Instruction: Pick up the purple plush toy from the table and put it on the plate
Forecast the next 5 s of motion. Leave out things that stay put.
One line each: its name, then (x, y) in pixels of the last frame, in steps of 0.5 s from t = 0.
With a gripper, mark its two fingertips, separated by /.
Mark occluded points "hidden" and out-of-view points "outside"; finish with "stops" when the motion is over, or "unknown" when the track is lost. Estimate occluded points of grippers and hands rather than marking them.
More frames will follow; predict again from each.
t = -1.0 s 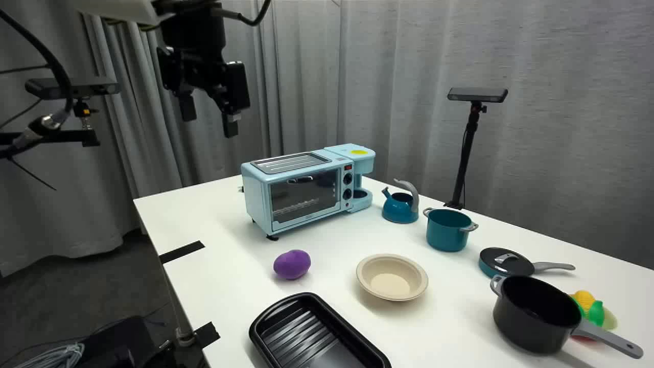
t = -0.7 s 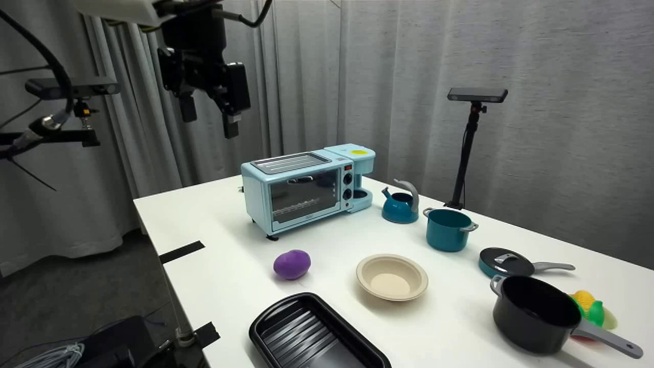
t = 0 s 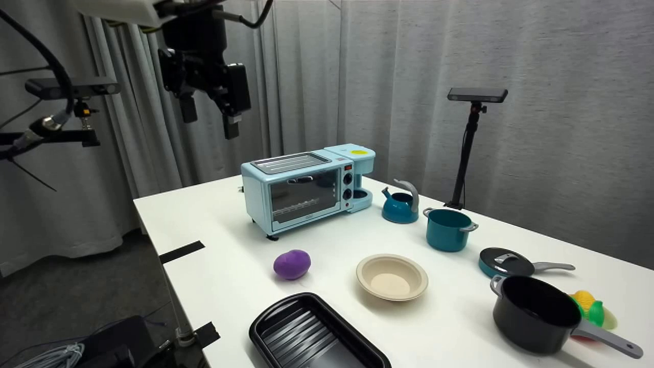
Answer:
purple plush toy: (292, 265) (292, 265) (292, 265) (292, 265) (292, 265) (292, 265) (294, 263) (302, 254) (323, 233) (345, 212) (375, 214)
gripper: (232, 137)/(194, 122) (268, 169)/(231, 154) (303, 223)/(266, 208) (306, 237)/(270, 221) (309, 249)/(273, 235) (305, 263)/(272, 251) (311, 265)/(286, 256) (307, 255)/(296, 252) (313, 230)/(305, 229) (340, 203)/(331, 204) (385, 198)/(376, 201)

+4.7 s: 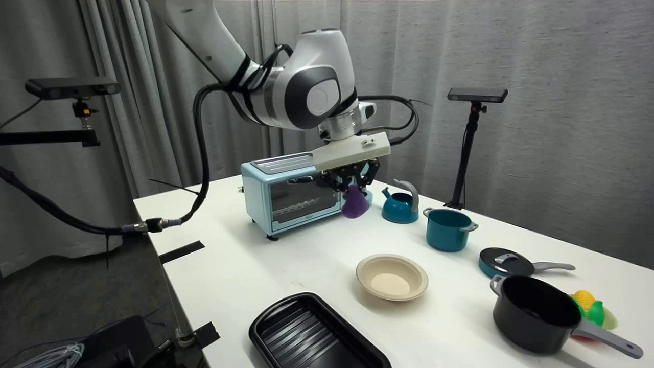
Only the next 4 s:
purple plush toy: (355, 202) (393, 223) (413, 246) (406, 271) (402, 274) stops
gripper: (359, 199)/(351, 201) (406, 205)/(396, 209) (424, 251)/(413, 253) (412, 270)/(402, 271) (410, 273)/(396, 275) (413, 256)/(378, 261) (413, 217)/(376, 225) (416, 185)/(378, 195) (414, 183)/(375, 193)

